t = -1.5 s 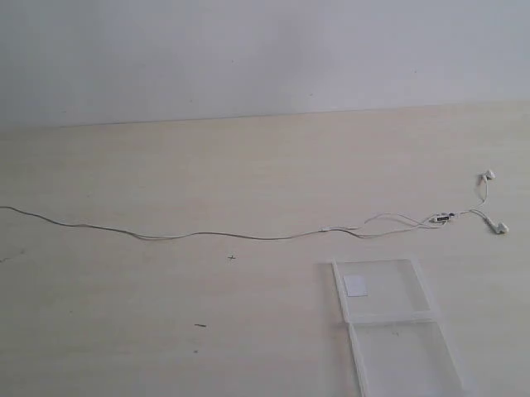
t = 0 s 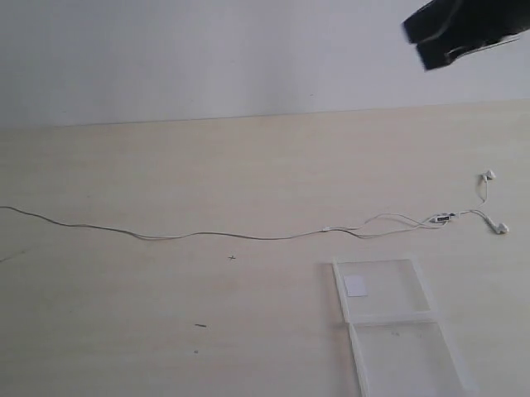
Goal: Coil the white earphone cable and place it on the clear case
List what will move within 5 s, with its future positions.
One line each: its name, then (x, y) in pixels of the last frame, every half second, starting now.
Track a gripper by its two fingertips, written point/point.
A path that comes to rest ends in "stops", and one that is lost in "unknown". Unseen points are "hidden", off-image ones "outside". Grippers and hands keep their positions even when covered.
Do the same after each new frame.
robot's right gripper: (406, 31)/(406, 31) (270, 116)/(270, 116) (222, 181)/(222, 181) (223, 230)/(227, 215) (212, 236)/(221, 211) (201, 237)/(212, 212) (204, 237)/(217, 214) (202, 244)/(217, 222) (204, 241)/(216, 217) (221, 239)/(230, 214) (218, 247)/(228, 222)

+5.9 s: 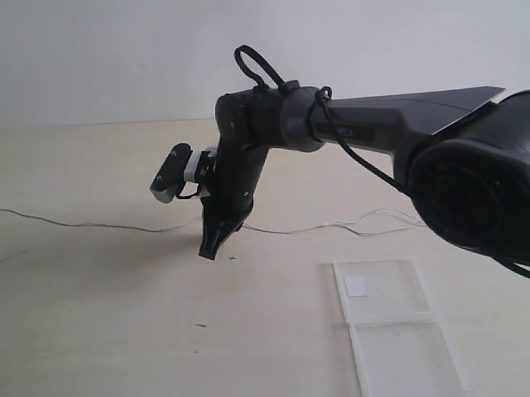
white earphone cable: (287, 232) (287, 232) (287, 232) (287, 232) (287, 232) (287, 233) (286, 220) (271, 184) (264, 151) (262, 134) (272, 132)
robot's right gripper: (220, 240)/(220, 240) (221, 216)/(223, 209) (207, 225)/(216, 203) (217, 214)/(227, 193) (214, 229)/(226, 210) (218, 222)/(219, 219) (228, 212)/(229, 212) (188, 114)/(188, 114) outside outside outside

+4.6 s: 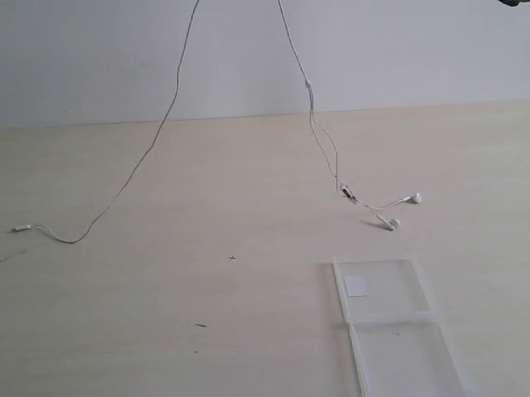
white earphone cable: (261, 132) (275, 132) (265, 144) (273, 140) (308, 150) (309, 143) (294, 139) (308, 138) (316, 139) (306, 139) (308, 140)
robot's left gripper: outside outside outside outside outside (158, 180)/(158, 181) (264, 160)/(283, 180) (258, 155)/(294, 182) (308, 142)/(351, 169) (294, 142)/(338, 167) (300, 134)/(344, 158)

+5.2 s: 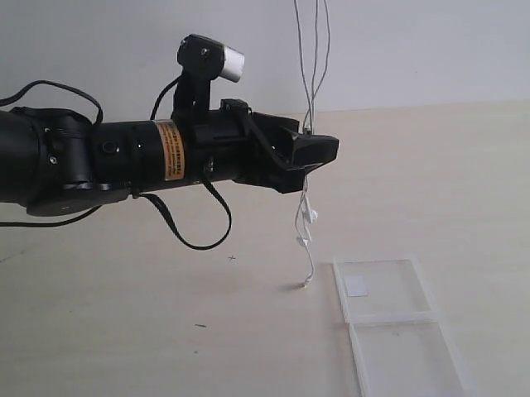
white earphone cable: (308, 141) (306, 141) (312, 139) (343, 149) (357, 140) (352, 135) (341, 153) (309, 132) (243, 129) (244, 120) (252, 131)
robot's left gripper: (304, 129)/(345, 149) (326, 142)/(331, 144) (332, 136)/(335, 138) (309, 104)/(312, 105) (286, 97)/(290, 98) (288, 96)/(292, 97) (297, 48)/(301, 48) (279, 35)/(283, 35) (268, 16)/(272, 16) outside outside
robot's right gripper: outside outside outside outside (527, 30)/(528, 29) outside (507, 75)/(509, 75) (442, 119)/(496, 97) (404, 205)/(472, 168) (337, 188)/(393, 126) (272, 173)/(327, 124)

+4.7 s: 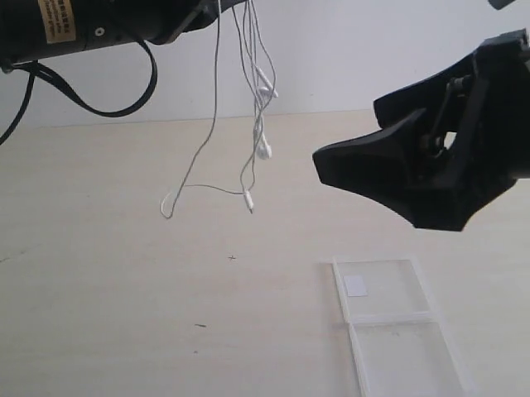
white earphone cable: (238, 116) (261, 141) (248, 125) (259, 131) (270, 138) (272, 137) (279, 134) (278, 135) (302, 137) (354, 101) (362, 93)
robot's left gripper: outside outside outside outside outside outside outside outside outside (321, 32)/(325, 33) (307, 52)/(311, 53)
robot's right gripper: (312, 168)/(370, 115) (262, 173)/(317, 126) (237, 151)/(299, 108) (235, 148)/(307, 101) (230, 146)/(301, 94) (220, 152)/(286, 100) (230, 155)/(274, 120) (227, 150)/(275, 114) (256, 130)/(266, 123) (336, 72)/(349, 66) (355, 68)/(368, 62)

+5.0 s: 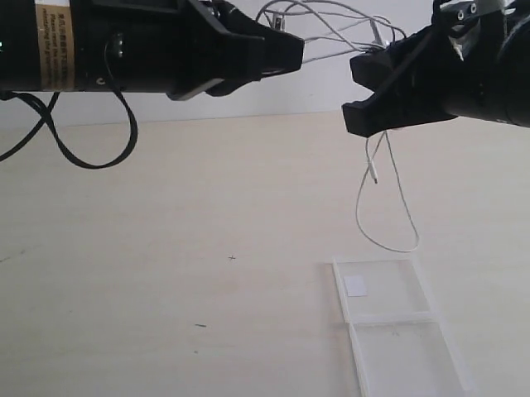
white earphone cable: (362, 93) (346, 106) (363, 108) (397, 115) (431, 123) (456, 128) (426, 178) (452, 106) (411, 121) (400, 146) (431, 181)
robot's left gripper: (307, 52)/(311, 53) (309, 126)/(312, 128) (297, 125)/(341, 142) (284, 134)/(328, 156) (271, 122)/(272, 123) (233, 139)/(234, 139) (229, 138)/(229, 138) (229, 138)/(229, 138) (229, 138)/(229, 138) (232, 140)/(233, 140) (233, 141)/(234, 141)
robot's right gripper: (355, 68)/(368, 62) (367, 40)/(370, 38) (371, 39)/(373, 38) (403, 16)/(406, 15) (468, 35)/(471, 34) (479, 83)/(482, 83) (470, 121)/(473, 121) (491, 20)/(494, 20) (397, 7)/(399, 9) (384, 88)/(386, 88) (476, 116)/(479, 116)

